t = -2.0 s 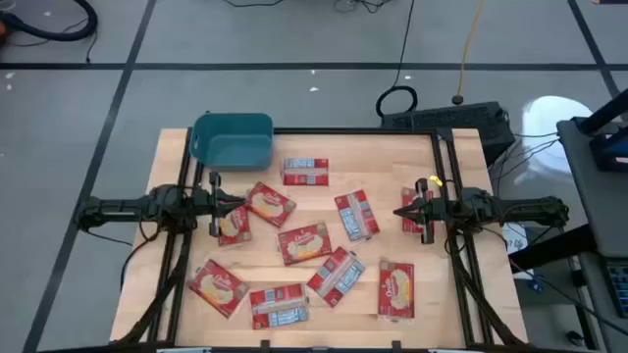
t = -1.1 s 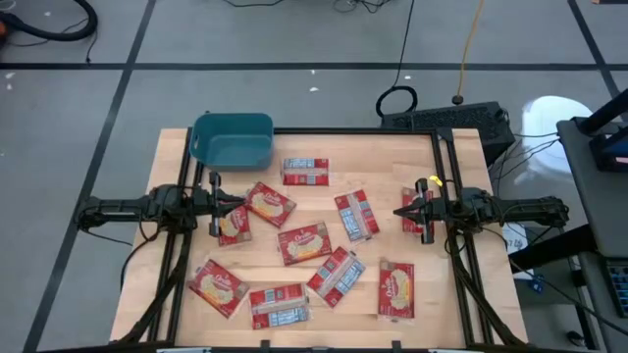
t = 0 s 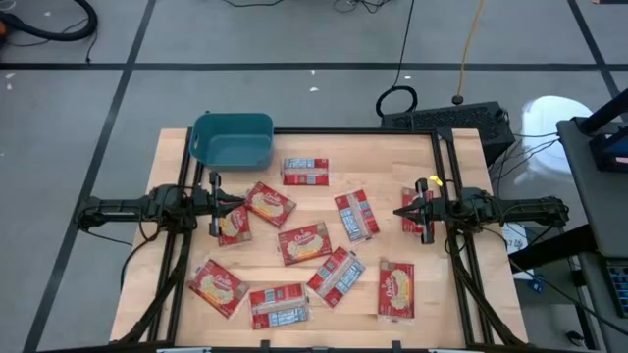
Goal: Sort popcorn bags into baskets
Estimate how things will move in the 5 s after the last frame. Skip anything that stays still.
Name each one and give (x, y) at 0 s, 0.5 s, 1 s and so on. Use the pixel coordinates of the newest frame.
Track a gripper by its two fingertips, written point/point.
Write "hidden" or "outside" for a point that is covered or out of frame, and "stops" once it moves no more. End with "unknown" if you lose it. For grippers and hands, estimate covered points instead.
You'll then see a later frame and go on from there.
robot's right gripper: (393, 215)/(393, 215) (393, 215)/(393, 215) (393, 215)/(393, 215) (393, 215)/(393, 215) (393, 213)/(393, 213) (394, 212)/(394, 212) (396, 212)/(396, 212) (392, 201)/(392, 201) (384, 190)/(384, 190) (381, 183)/(381, 183) (366, 197)/(366, 197)

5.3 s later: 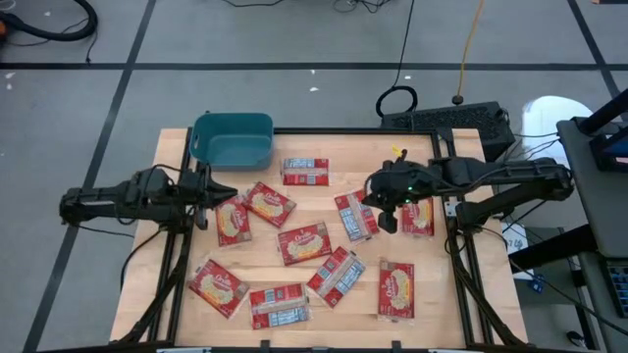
red popcorn bag: (418, 211) (418, 211) (418, 211) (418, 211) (419, 212) (401, 219) (379, 227) (367, 232) (364, 233) (362, 229) (349, 221)
robot's left gripper: (240, 190)/(240, 193) (262, 206)/(262, 208) (288, 218)/(288, 221) (301, 221)/(301, 223) (302, 221)/(302, 224) (303, 221)/(302, 224) (312, 225)/(311, 236) (333, 234)/(329, 252) (358, 233)/(354, 247) (357, 238)/(356, 239) (346, 226)/(345, 226)
robot's right gripper: (363, 203)/(363, 203) (370, 222)/(371, 220) (393, 246)/(394, 239) (406, 238)/(409, 227) (405, 233)/(407, 226) (379, 240)/(379, 240) (362, 244)/(362, 244) (356, 247)/(356, 247) (355, 247)/(355, 247) (352, 243)/(353, 241) (366, 218)/(371, 206)

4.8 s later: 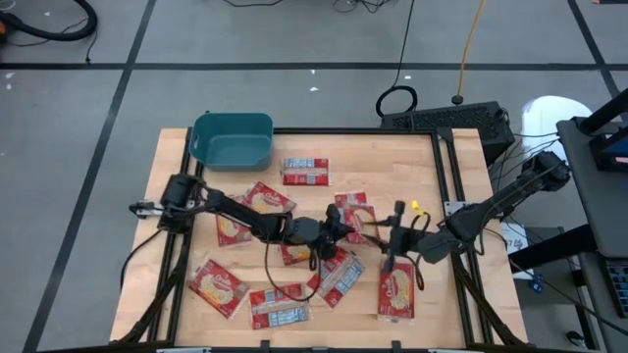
red popcorn bag: (360, 225) (334, 215) (313, 233) (314, 235) (314, 234) (317, 225) (320, 206) (321, 190) stops
robot's left gripper: (354, 228)/(353, 229) (327, 223)/(327, 223) (306, 242)/(305, 242) (304, 247)/(303, 247) (305, 243)/(304, 243) (297, 227)/(295, 240) (286, 199)/(291, 217) (294, 182)/(295, 197) (310, 177)/(312, 198) (319, 177)/(320, 192) (321, 190)/(321, 198)
robot's right gripper: (362, 231)/(364, 221) (365, 219)/(370, 208) (348, 222)/(351, 214) (322, 234)/(321, 225) (317, 238)/(316, 232) (321, 226)/(321, 223) (323, 204)/(324, 201) (323, 192)/(324, 189) (322, 195)/(322, 193) (327, 190)/(328, 187) (326, 192)/(327, 190)

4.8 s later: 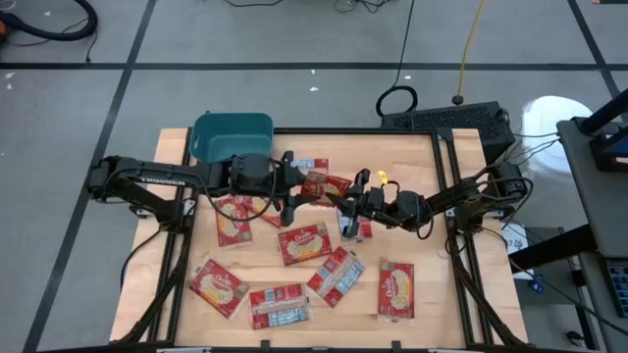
red popcorn bag: (325, 189) (326, 194) (327, 191) (306, 178) (286, 164) (260, 153) (230, 144) (212, 138) (214, 139) (216, 142) (221, 145)
robot's left gripper: (320, 185)/(321, 197) (320, 190)/(320, 195) (318, 187)/(318, 196) (318, 191)/(318, 193) (289, 173)/(290, 175) (238, 136)/(239, 137) (214, 129)/(216, 130) (213, 133)/(216, 134) (213, 135)/(215, 136) (215, 135)/(217, 135) (224, 144)/(226, 145)
robot's right gripper: (327, 192)/(327, 189) (327, 193)/(327, 190) (328, 192)/(329, 189) (328, 191)/(329, 187) (326, 188)/(334, 174) (322, 194)/(329, 181) (322, 196)/(329, 182) (321, 199)/(328, 185) (321, 199)/(328, 185) (321, 203)/(328, 189) (321, 207)/(327, 193)

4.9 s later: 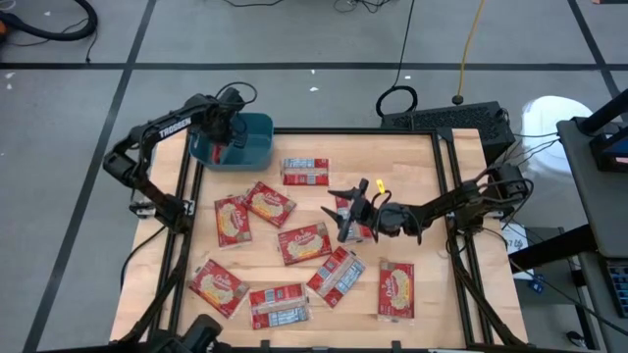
red popcorn bag: (219, 145) (229, 142) (239, 140) (269, 142) (252, 142) (234, 144) (231, 143) (227, 143) stops
teal plastic basket: (232, 141) (233, 145) (234, 148) (251, 145) (255, 146) (254, 147) (253, 146) (249, 145) stops
robot's left gripper: (219, 141)/(222, 142) (244, 145)/(246, 146) (234, 139)/(237, 139) (269, 142)/(271, 143) (251, 141)/(254, 142) (233, 138)/(235, 139) (230, 137)/(233, 137) (225, 141)/(227, 141) (216, 138)/(226, 141) (208, 132)/(221, 136) (219, 124)/(229, 128)

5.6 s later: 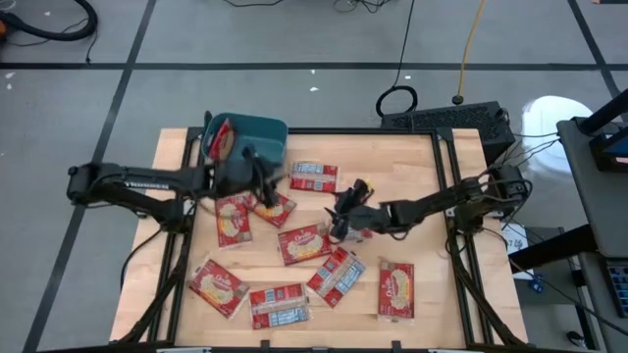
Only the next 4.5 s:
red popcorn bag with blue label: (314, 177) (314, 177) (314, 177) (314, 177) (313, 176) (316, 190) (319, 196) (322, 200) (324, 200) (330, 199)
robot's left gripper: (284, 165)/(289, 175) (287, 195)/(289, 206) (284, 204)/(286, 214) (283, 204)/(286, 214) (283, 204)/(285, 215) (281, 206)/(284, 216) (288, 214)/(290, 225) (304, 209)/(308, 228) (316, 206)/(320, 221) (314, 193)/(320, 210)
robot's right gripper: (324, 206)/(331, 193) (324, 204)/(329, 190) (326, 199)/(331, 187) (327, 199)/(333, 188) (329, 195)/(330, 194) (325, 212)/(325, 212) (326, 217)/(326, 217) (324, 213)/(324, 213) stops

